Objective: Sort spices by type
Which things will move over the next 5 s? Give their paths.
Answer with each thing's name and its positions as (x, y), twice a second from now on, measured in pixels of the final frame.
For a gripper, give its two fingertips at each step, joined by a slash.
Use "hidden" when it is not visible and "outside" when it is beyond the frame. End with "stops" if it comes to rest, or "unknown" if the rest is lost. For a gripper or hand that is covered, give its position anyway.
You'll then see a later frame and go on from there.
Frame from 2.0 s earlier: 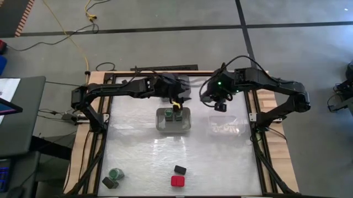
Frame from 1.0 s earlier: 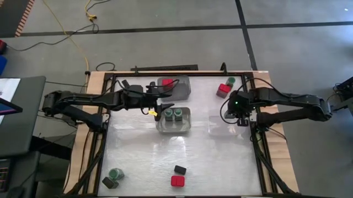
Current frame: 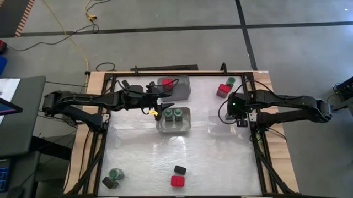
robot's left gripper: (172, 95)/(174, 103) (172, 95)/(174, 103) (172, 95)/(174, 103) (172, 95)/(174, 103) (172, 95)/(174, 103) (172, 95)/(174, 103) (172, 95)/(174, 103) (172, 95)/(174, 104) (168, 96)/(172, 108) (163, 106)/(165, 119) (145, 117)/(151, 130)
robot's right gripper: (233, 117)/(232, 111) (231, 116)/(230, 111) (231, 117)/(230, 112) (231, 118)/(230, 111) (231, 118)/(230, 111) (231, 116)/(230, 109) (226, 107)/(226, 99) (212, 94)/(214, 86) (202, 112)/(204, 106) (213, 132)/(214, 131) (215, 145)/(216, 144)

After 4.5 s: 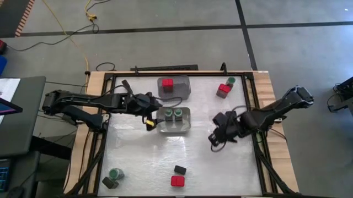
green-lidded spice jar: (116, 174) (116, 174) (116, 174) hidden hidden hidden hidden hidden hidden (139, 125) (176, 117)
robot's left gripper: (163, 106)/(165, 119) (145, 117)/(151, 130) (125, 139)/(133, 149) (120, 152)/(128, 164) (118, 166)/(124, 180) (112, 167)/(120, 180) (114, 170)/(119, 182) (115, 172)/(118, 179) (118, 165)/(122, 172) (138, 117)/(141, 124) (172, 112)/(172, 120)
robot's right gripper: (213, 132)/(214, 131) (215, 145)/(216, 144) (216, 153)/(217, 152) (215, 155)/(215, 154) (215, 155)/(215, 154) (214, 156)/(215, 154) (214, 156)/(214, 155) (214, 156)/(214, 155) (214, 156)/(214, 155) (211, 152)/(212, 151) (208, 146)/(209, 145)

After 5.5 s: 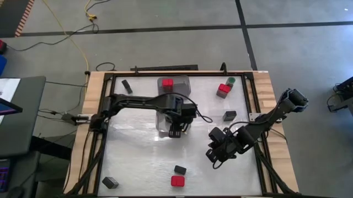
robot's left gripper: (179, 121)/(179, 128) (180, 118)/(180, 125) (179, 118)/(179, 125) (180, 119)/(180, 126) (181, 119)/(180, 126) (181, 119)/(181, 126) (181, 118)/(181, 127) (179, 113)/(180, 122) (171, 109)/(171, 119) (158, 111)/(159, 121) (140, 101)/(143, 110)
robot's right gripper: (208, 146)/(209, 145) (209, 145)/(210, 144) (209, 145)/(210, 144) (209, 145)/(210, 144) (209, 145)/(209, 144) (209, 145)/(209, 144) (209, 145)/(209, 144) (209, 145)/(209, 144) (208, 145)/(209, 144) (204, 142)/(209, 138) (198, 127)/(207, 123)

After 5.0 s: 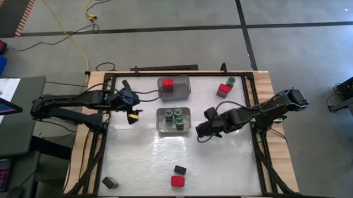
red-lidded spice tin: (223, 91) (223, 91) (223, 91) (223, 91) (223, 91) (219, 87) (208, 78) (197, 69) hidden (180, 83) (181, 85)
robot's right gripper: (198, 127)/(207, 123) (195, 103)/(205, 98) (215, 81)/(224, 75) (218, 90)/(222, 81) (220, 95)/(224, 86) (223, 94)/(226, 87) (219, 91)/(221, 84) (202, 71)/(204, 62) (189, 77)/(189, 68) (185, 86)/(184, 77) (183, 90)/(182, 83)

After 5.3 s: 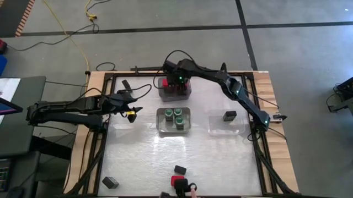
robot's right gripper: (180, 88)/(180, 81) (181, 89)/(181, 81) (181, 89)/(181, 81) (181, 90)/(181, 81) (179, 87)/(179, 77) (178, 79)/(181, 69) (180, 84)/(187, 77) (177, 92)/(184, 86) (174, 96)/(181, 89) (177, 94)/(184, 88) (177, 94)/(184, 88)

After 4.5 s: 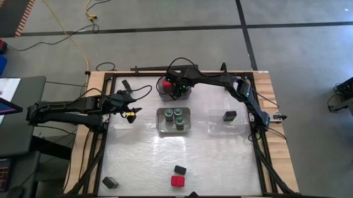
robot's left gripper: (137, 100)/(142, 108) (138, 100)/(142, 108) (138, 100)/(142, 108) (138, 101)/(142, 109) (137, 100)/(143, 110) (142, 105)/(147, 117) (145, 108)/(149, 121) (143, 109)/(147, 121) stops
robot's right gripper: (177, 94)/(184, 88) (177, 94)/(184, 88) (186, 92)/(194, 85) (191, 110)/(199, 102) (197, 130)/(205, 121) (207, 147)/(215, 137) (203, 162)/(207, 150) (175, 166)/(177, 154) (170, 171)/(172, 159) (174, 175)/(175, 162) (180, 174)/(182, 161)

